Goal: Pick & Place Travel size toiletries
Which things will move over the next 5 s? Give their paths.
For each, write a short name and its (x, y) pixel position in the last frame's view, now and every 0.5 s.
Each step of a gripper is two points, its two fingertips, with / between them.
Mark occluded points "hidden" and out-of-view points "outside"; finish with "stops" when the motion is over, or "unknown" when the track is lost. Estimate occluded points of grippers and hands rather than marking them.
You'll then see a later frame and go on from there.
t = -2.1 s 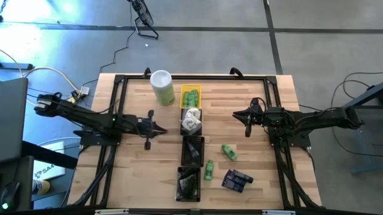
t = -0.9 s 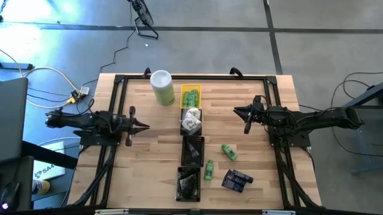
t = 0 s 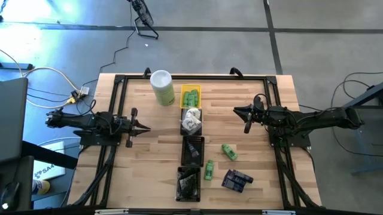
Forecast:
robot's right gripper: (233, 110)/(234, 108) (233, 111)/(233, 110) (226, 114)/(226, 113) (219, 118)/(220, 117) (230, 135)/(231, 134) (227, 143)/(230, 140) (223, 145)/(231, 138) (225, 154)/(234, 146) (227, 157)/(235, 151) stops

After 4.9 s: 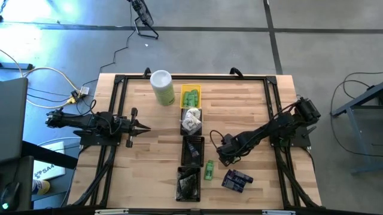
small green bottle: (229, 152) (229, 152) (229, 152) (224, 148) (218, 142) (212, 136) (203, 117) (196, 102) (192, 97) stops
robot's right gripper: (227, 156)/(233, 151) (228, 156)/(233, 151) (228, 155)/(233, 151) (228, 157)/(232, 153) (223, 151)/(228, 147) (211, 141)/(215, 138) (200, 125)/(204, 122) (194, 107)/(197, 103) (184, 99)/(188, 96) (183, 95)/(188, 92) (186, 98)/(191, 95)

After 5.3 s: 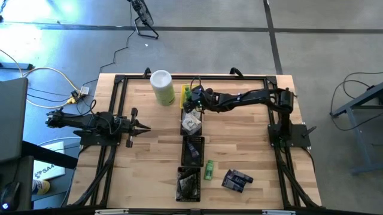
robot's right gripper: (187, 99)/(192, 96) (188, 100)/(193, 97) (187, 101)/(194, 97) (185, 98)/(190, 95) (186, 116)/(187, 114) (191, 135)/(192, 133) (208, 153)/(210, 151) (217, 167)/(219, 166) (234, 174)/(237, 172) (232, 172)/(236, 168) (230, 175)/(238, 168)

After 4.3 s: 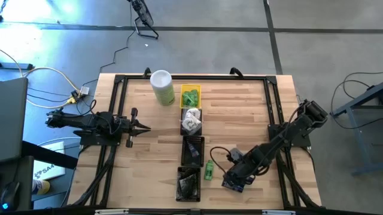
robot's right gripper: (234, 174)/(237, 172) (230, 174)/(238, 167) (230, 178)/(237, 171) (233, 178)/(240, 172) (233, 178)/(239, 172) (233, 182)/(240, 175) (233, 181)/(240, 175) (228, 175)/(235, 169) (231, 174)/(234, 172) (230, 174)/(230, 174) (228, 170)/(228, 170)

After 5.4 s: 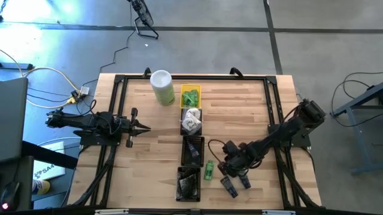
dark blue tube: (229, 165) hidden hidden (203, 142) (200, 144) (197, 145) (196, 149) (196, 151) (197, 153) stops
robot's right gripper: (226, 161)/(226, 161) (219, 146)/(219, 146) (206, 138)/(206, 138) (200, 132)/(200, 132) (196, 135)/(196, 135) (195, 136)/(195, 136) (191, 142)/(191, 142) (190, 147)/(190, 147) (189, 148)/(191, 145) (189, 149)/(191, 145) (196, 157)/(198, 154)

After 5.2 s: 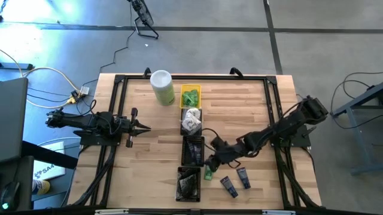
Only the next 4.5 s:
robot's right gripper: (203, 163)/(206, 160) (227, 176)/(232, 175) (247, 180)/(252, 179) (244, 182)/(250, 181) (240, 179)/(250, 177) (240, 182)/(249, 180) (240, 182)/(248, 180) (242, 182)/(247, 180) (241, 181)/(246, 180) (238, 182)/(242, 181)

